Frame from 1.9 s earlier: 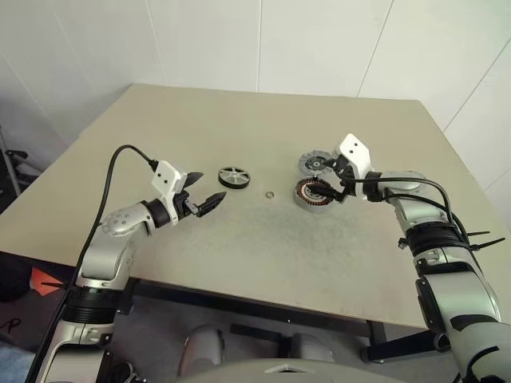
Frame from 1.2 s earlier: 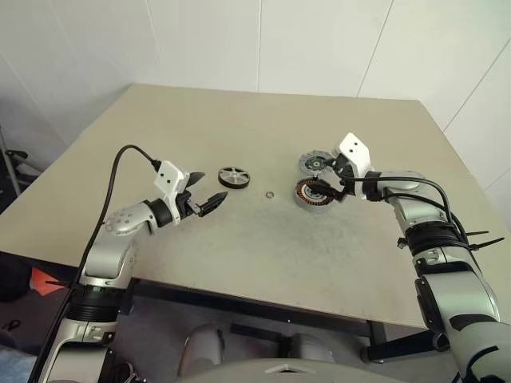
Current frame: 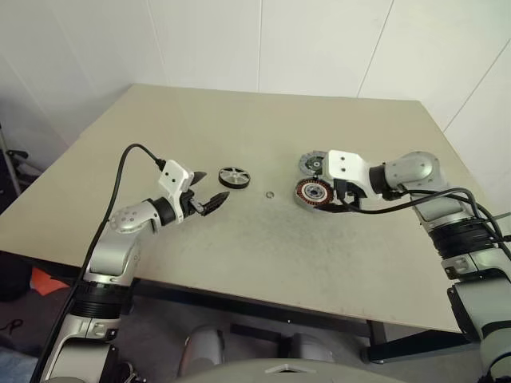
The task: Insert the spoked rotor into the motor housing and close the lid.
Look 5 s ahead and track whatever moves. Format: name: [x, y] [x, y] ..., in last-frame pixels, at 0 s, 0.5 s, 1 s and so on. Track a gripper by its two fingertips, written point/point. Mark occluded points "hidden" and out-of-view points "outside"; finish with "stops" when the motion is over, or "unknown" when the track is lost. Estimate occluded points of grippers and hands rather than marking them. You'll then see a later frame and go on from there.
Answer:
motor housing with copper coils: [313, 195] [313, 195] [313, 195] [313, 194] [312, 194] [309, 200] [318, 199] [329, 203] [336, 215] [320, 221] [314, 221]
round grey motor lid: [317, 164] [317, 164] [317, 164] [316, 162] [314, 160] [305, 166] [312, 165] [323, 166] [328, 178] [316, 184] [314, 187]
left gripper: [207, 173]/[230, 191] [205, 177]/[228, 195] [203, 181]/[227, 199] [203, 182]/[226, 200] [202, 183]/[225, 200] [202, 184]/[226, 201] [204, 186]/[228, 203] [208, 188]/[231, 205] stops
right gripper: [321, 177]/[313, 207] [322, 181]/[316, 213] [322, 186]/[319, 218] [321, 187]/[318, 216] [319, 188]/[316, 212] [317, 197]/[314, 218] [325, 200]/[322, 220] [338, 204]/[336, 224] [343, 218]/[341, 238] [328, 224]/[325, 244] [322, 217]/[321, 241]

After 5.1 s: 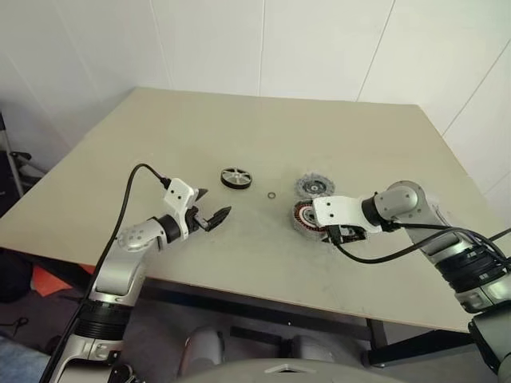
round grey motor lid: [315, 188] [307, 184] [307, 184] [306, 184] [303, 184] stops
small metal ring: [270, 195] [270, 195] hidden hidden hidden hidden [266, 195] [266, 195] [266, 195] [289, 195] [317, 195]
right gripper: [322, 215]/[321, 240] [309, 196]/[303, 228] [262, 171]/[251, 192] [266, 176]/[258, 197] [268, 176]/[262, 192] [268, 179]/[263, 194] [267, 184]/[262, 197] [266, 188]/[262, 197] [266, 191]/[263, 196] [290, 190]/[286, 197] [319, 189]/[316, 199]

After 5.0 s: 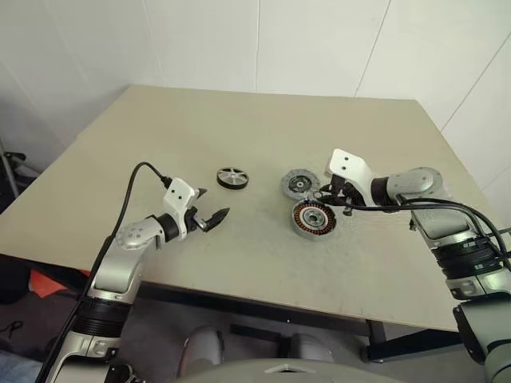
small metal ring: [317, 195] [313, 211] [315, 215] [315, 215] [316, 221] stops
right gripper: [319, 189]/[316, 199] [313, 203]/[311, 217] [314, 207]/[311, 218] [315, 209]/[312, 219] [315, 202]/[309, 227] [312, 208]/[310, 212] [314, 215]/[311, 220] [315, 217]/[312, 222] [312, 215]/[310, 219] [314, 209]/[311, 213] [320, 215]/[318, 219]

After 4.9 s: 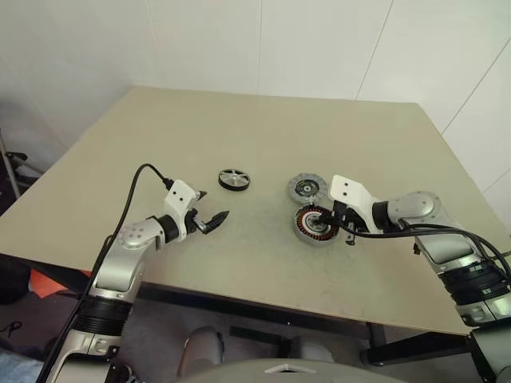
spoked rotor: [234, 179] [234, 179] [237, 179] [237, 179] [239, 178] [240, 172] [240, 164] [227, 176] [221, 179] stops
left gripper: [207, 192]/[229, 211] [206, 193]/[228, 211] [195, 177]/[218, 176] [212, 179]/[229, 169] [225, 180]/[236, 167] [230, 171]/[236, 164] [233, 159]/[236, 152] [233, 158]/[234, 153] [199, 162]/[200, 157] [168, 170]/[169, 166] [172, 174]/[173, 171]
right gripper: [320, 215]/[318, 220] [320, 212]/[318, 216] [309, 187]/[307, 190] [310, 186]/[307, 189] [310, 185]/[307, 188] [314, 176]/[312, 179] [324, 156]/[321, 159] [325, 151]/[322, 154] [323, 153]/[320, 156] [270, 165]/[267, 168] [233, 168]/[227, 180]

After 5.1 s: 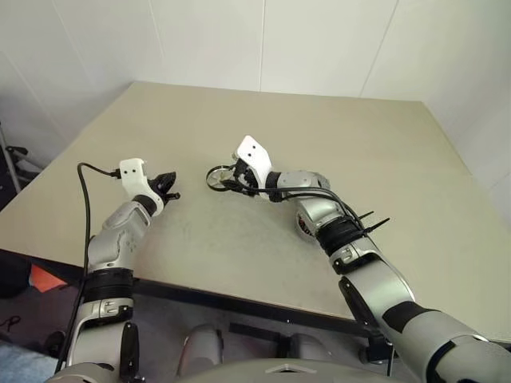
spoked rotor: [222, 179] [220, 179] [221, 179] [221, 179] [224, 178] [229, 178] [230, 177] [232, 177] [234, 176] [239, 177] [247, 191]
left gripper: [174, 175]/[176, 172] [210, 182]/[212, 176] [209, 176]/[212, 169] [197, 175]/[199, 169] [205, 183]/[207, 177] [213, 183]/[215, 176] [218, 181]/[221, 173] [221, 179]/[224, 171] [221, 178]/[225, 171] [223, 174]/[226, 169] [225, 165]/[228, 161]
right gripper: [228, 168]/[220, 182] [255, 138]/[245, 152] [263, 136]/[252, 148] [263, 137]/[253, 151] [265, 139]/[254, 152] [265, 139]/[255, 153] [265, 139]/[255, 153] [265, 140]/[256, 153] [266, 140]/[256, 153] [272, 137]/[261, 150] [295, 126]/[282, 138]

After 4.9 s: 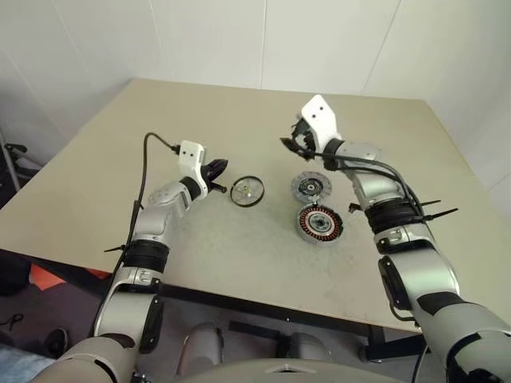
spoked rotor: [248, 191] [247, 189] [248, 191] [251, 191] [253, 190] [255, 189] [259, 185] [269, 172] [307, 170] [335, 189] [335, 197]
left gripper: [225, 164]/[228, 160] [225, 170]/[228, 166] [224, 185]/[228, 179] [235, 188]/[240, 180] [238, 188]/[242, 182] [240, 189]/[244, 184] [245, 187]/[248, 182] [263, 172]/[264, 169] [306, 167]/[306, 172] [330, 186]/[331, 190] [329, 194]/[331, 198]
right gripper: [292, 126]/[280, 139] [304, 124]/[291, 136] [299, 126]/[286, 139] [297, 125]/[285, 137] [297, 126]/[285, 138] [296, 127]/[284, 140] [302, 125]/[291, 137] [338, 112]/[329, 123] [370, 103]/[360, 112] [365, 105]/[356, 115] [362, 104]/[353, 113]

